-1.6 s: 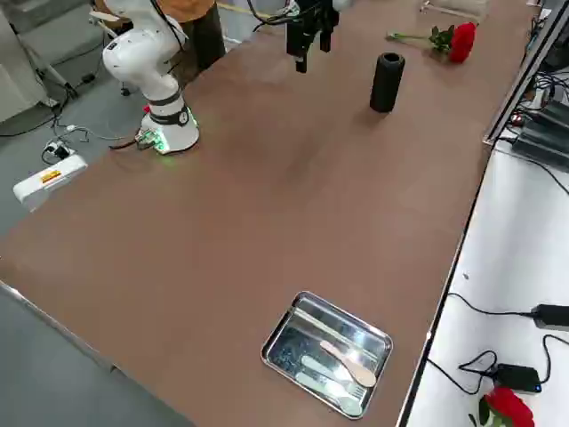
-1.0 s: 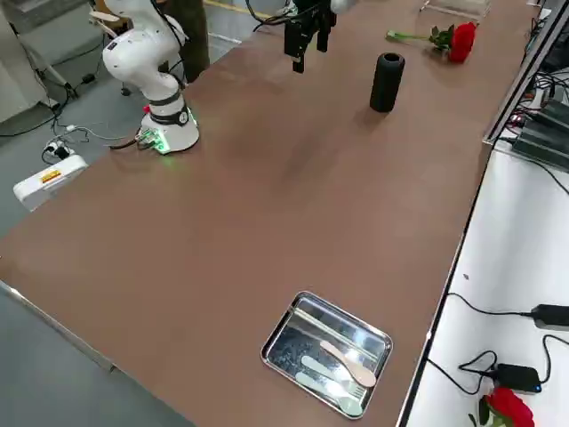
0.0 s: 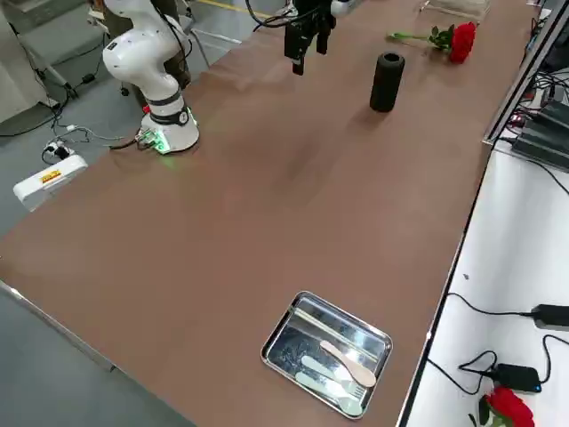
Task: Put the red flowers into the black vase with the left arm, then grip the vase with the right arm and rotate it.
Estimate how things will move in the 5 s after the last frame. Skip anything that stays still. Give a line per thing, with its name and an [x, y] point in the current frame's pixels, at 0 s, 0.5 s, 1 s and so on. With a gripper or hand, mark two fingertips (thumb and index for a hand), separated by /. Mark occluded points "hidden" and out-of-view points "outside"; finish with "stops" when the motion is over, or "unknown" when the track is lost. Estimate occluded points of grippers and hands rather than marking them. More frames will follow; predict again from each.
red flower bouquet: [446, 41] [446, 41] [446, 41] [446, 41] [447, 40] [449, 39] [450, 37] [456, 17] hidden hidden hidden
right gripper: outside outside outside [425, 41]/[428, 30] [428, 44]/[431, 35] [431, 43]/[432, 35] [433, 41]/[434, 36] [439, 23]/[440, 18] outside outside outside
human hand: outside outside outside [85, 42]/[84, 48] [90, 40]/[88, 46] [94, 36]/[92, 42] [99, 32]/[96, 38] outside outside outside outside

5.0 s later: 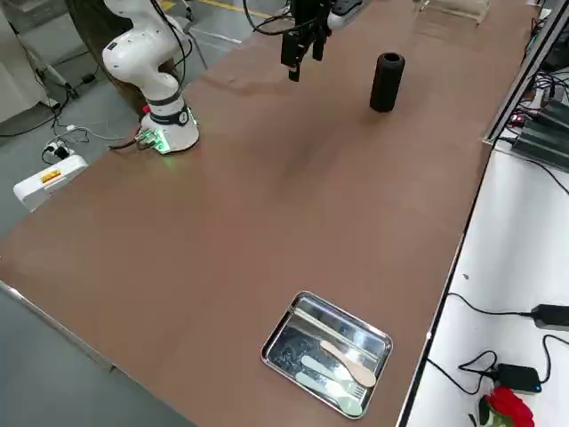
red flower bouquet: hidden hidden hidden [429, 0] [425, 0] [421, 0] [418, 0] [415, 0] [412, 0] [410, 0] [407, 3]

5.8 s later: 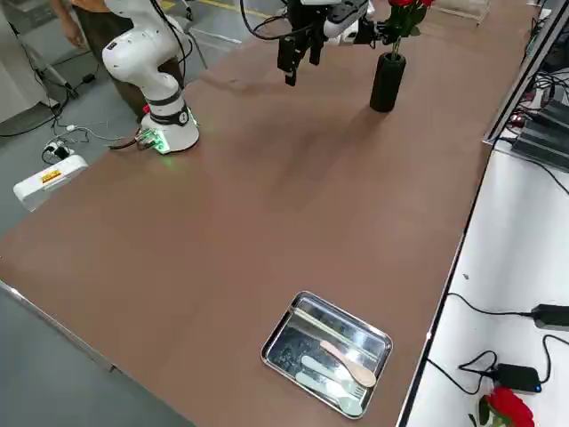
red flower bouquet: [404, 16] [403, 18] [402, 20] [401, 21] [400, 23] [399, 24] [398, 24] [397, 25] [394, 25] [390, 26] [386, 27]
right gripper: [398, 36]/[397, 31] [397, 38]/[396, 33] [397, 41]/[395, 35] [395, 43]/[393, 37] [394, 45]/[392, 39] [393, 46]/[391, 40] [392, 46]/[391, 41] [392, 47]/[390, 42] [390, 47]/[388, 42] [385, 48]/[384, 42] [380, 48]/[380, 43]

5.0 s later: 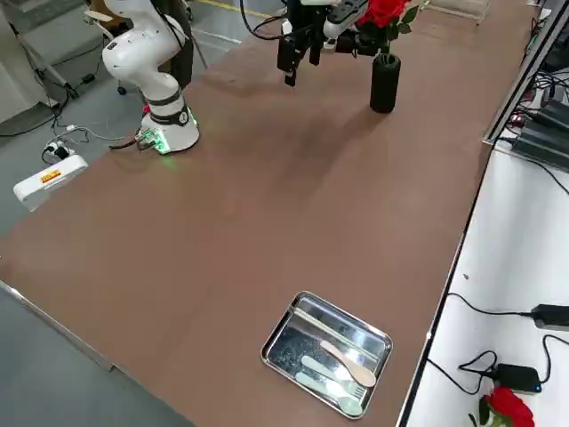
red flower bouquet: [386, 27] [390, 27] stops
left gripper: [291, 85]/[315, 64] [291, 85]/[315, 64] [291, 85]/[315, 64] [291, 85]/[315, 64] [291, 85]/[315, 64] [295, 83]/[319, 61] [303, 76]/[326, 55] [309, 71]/[331, 49] [318, 67]/[339, 46] [338, 70]/[356, 47] [358, 73]/[373, 49]
right gripper: [380, 48]/[380, 43] [384, 48]/[384, 43] [388, 48]/[387, 43] [391, 49]/[390, 44] [391, 50]/[390, 44] [389, 51]/[388, 43] [382, 54]/[383, 39] [374, 48]/[373, 34] [367, 43]/[365, 29] outside outside

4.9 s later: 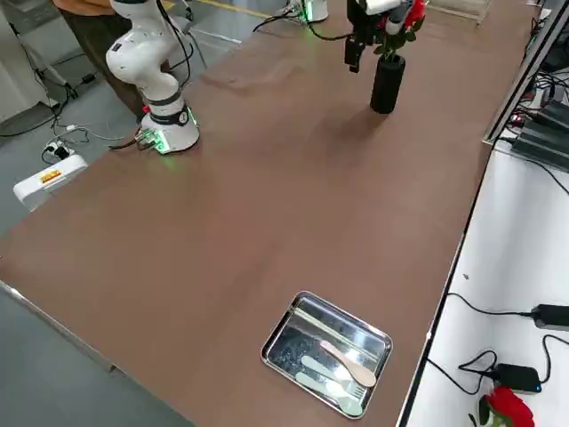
left gripper: [354, 72]/[370, 48] [374, 76]/[387, 52] [384, 81]/[395, 59] [387, 88]/[398, 67] [389, 91]/[399, 72] [389, 90]/[399, 71] [388, 88]/[397, 70] [388, 86]/[395, 69] [387, 85]/[394, 70] [386, 82]/[394, 69] [385, 77]/[393, 65]

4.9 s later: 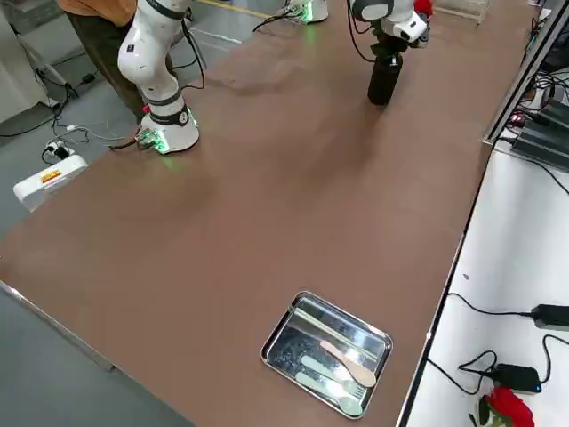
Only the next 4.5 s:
red flower bouquet: [401, 23] [395, 25] [389, 28] [387, 27] [384, 27] [383, 29] [381, 31] stops
black cylindrical vase: [385, 77] [383, 81] [381, 85] [387, 84] [392, 82] [391, 85] [389, 89] stops
left gripper: [386, 77]/[393, 65] [382, 76]/[395, 66] [379, 75]/[397, 67] [381, 72]/[402, 65] [384, 69]/[407, 64] [383, 72]/[408, 67] [382, 74]/[408, 71] [381, 76]/[409, 73] stops

